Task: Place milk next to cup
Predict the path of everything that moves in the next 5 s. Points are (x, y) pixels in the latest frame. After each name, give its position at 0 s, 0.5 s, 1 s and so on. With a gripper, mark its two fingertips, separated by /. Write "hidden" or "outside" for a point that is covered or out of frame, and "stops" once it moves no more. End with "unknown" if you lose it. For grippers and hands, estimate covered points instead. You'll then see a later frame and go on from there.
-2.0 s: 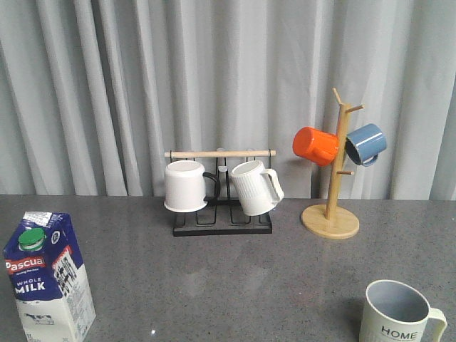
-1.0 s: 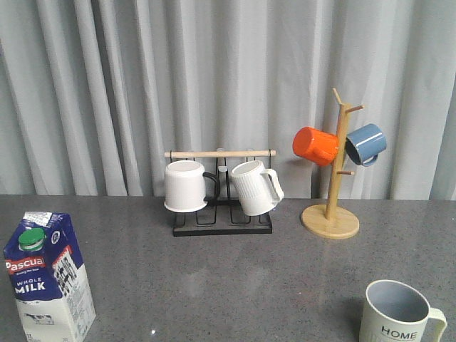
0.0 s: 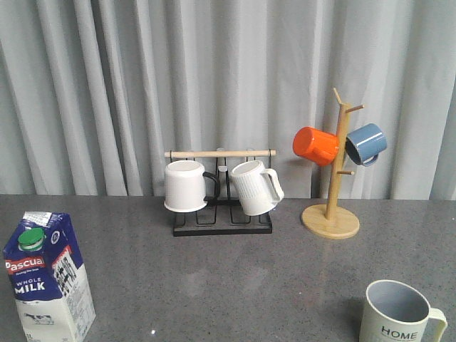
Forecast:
white HOME mug: (398, 321) (398, 321) (398, 321) (398, 321) (398, 321) (398, 320) (398, 317) (396, 314) (314, 269) (258, 282) (251, 292)
robot's right gripper: outside outside outside outside outside outside (429, 333)/outside (431, 326)/(433, 326) (340, 258)/(342, 258) (275, 287)/(276, 286) (271, 297)/(288, 292)

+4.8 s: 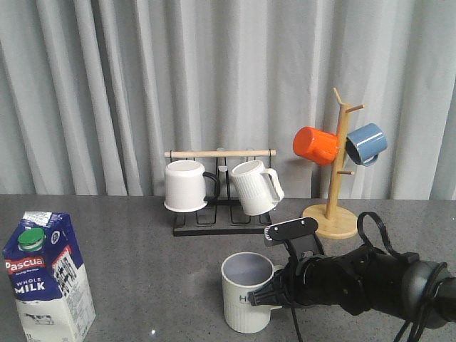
blue and white milk carton: (51, 281) (51, 281) (51, 281) (51, 281) (51, 281) (51, 281) (51, 281) (51, 281) (51, 281) (51, 281) (60, 278)
robot's left gripper: outside outside outside outside outside outside outside outside/(22, 209) (5, 232)/(48, 231) (19, 252)/(60, 251) (30, 255)/(54, 254)
robot's right gripper: (272, 290)/(281, 287) (276, 285)/(297, 279) (284, 329)/(304, 316) outside outside outside stops

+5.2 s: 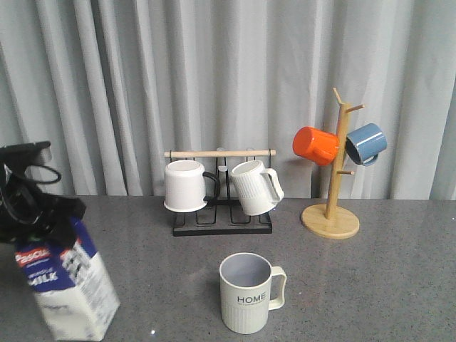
blue and white milk carton: (66, 276) (145, 201) (164, 255) (176, 270) (181, 273) stops
robot's left gripper: (47, 246)/(70, 243) (124, 180)/(143, 177) (149, 232)/(169, 232) (166, 243)/(186, 245) (165, 244)/(193, 246) (161, 238)/(195, 240) (134, 174)/(169, 175) (77, 106)/(78, 106) outside outside outside

